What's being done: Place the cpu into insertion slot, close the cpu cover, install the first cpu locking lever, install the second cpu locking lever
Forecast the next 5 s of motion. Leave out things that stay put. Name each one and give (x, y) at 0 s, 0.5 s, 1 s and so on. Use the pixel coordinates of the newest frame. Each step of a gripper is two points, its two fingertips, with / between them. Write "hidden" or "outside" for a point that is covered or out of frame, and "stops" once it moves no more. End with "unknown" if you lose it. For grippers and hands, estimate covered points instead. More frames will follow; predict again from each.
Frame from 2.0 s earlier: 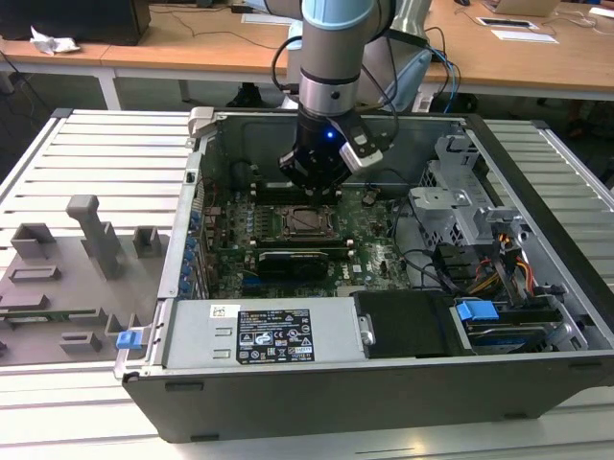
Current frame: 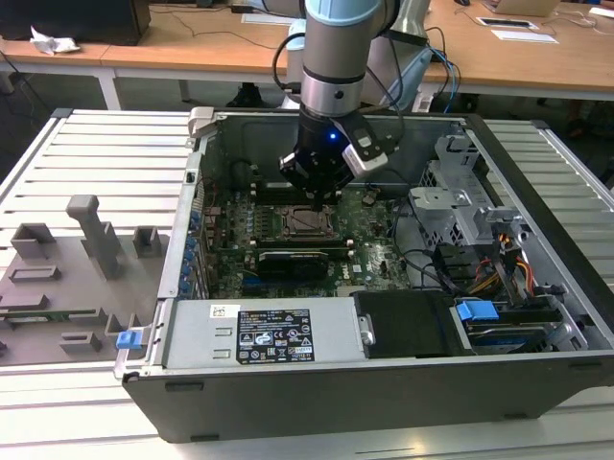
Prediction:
metal cpu locking lever: (301, 220) (301, 220) (301, 220) (301, 221) (301, 221) (300, 221) (297, 223) (294, 224) (292, 224) stops
gripper: (317, 209)/(317, 209) (318, 205)/(318, 205) (319, 212)/(319, 212) (319, 216)/(319, 216) (320, 223)/(319, 223) (319, 227)/(319, 227) (308, 227)/(308, 227) (303, 229)/(303, 229) (301, 229)/(301, 229) (295, 232)/(295, 232) (293, 234)/(293, 234)

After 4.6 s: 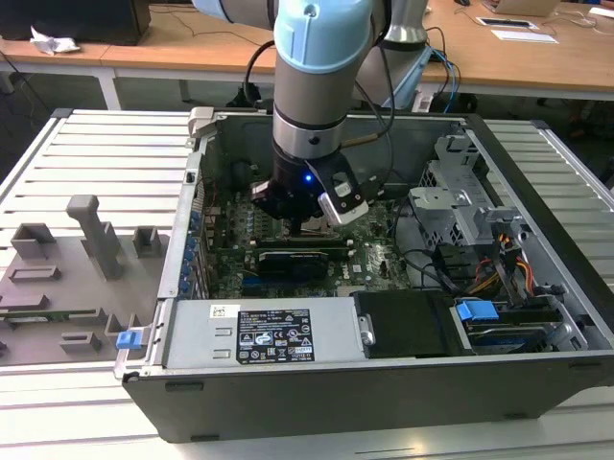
gripper: (295, 232)/(294, 232) (293, 235)/(292, 235) (292, 237)/(291, 237) (288, 238)/(288, 238) (285, 238)/(285, 238) (284, 240)/(284, 240) (283, 241)/(283, 241) stops

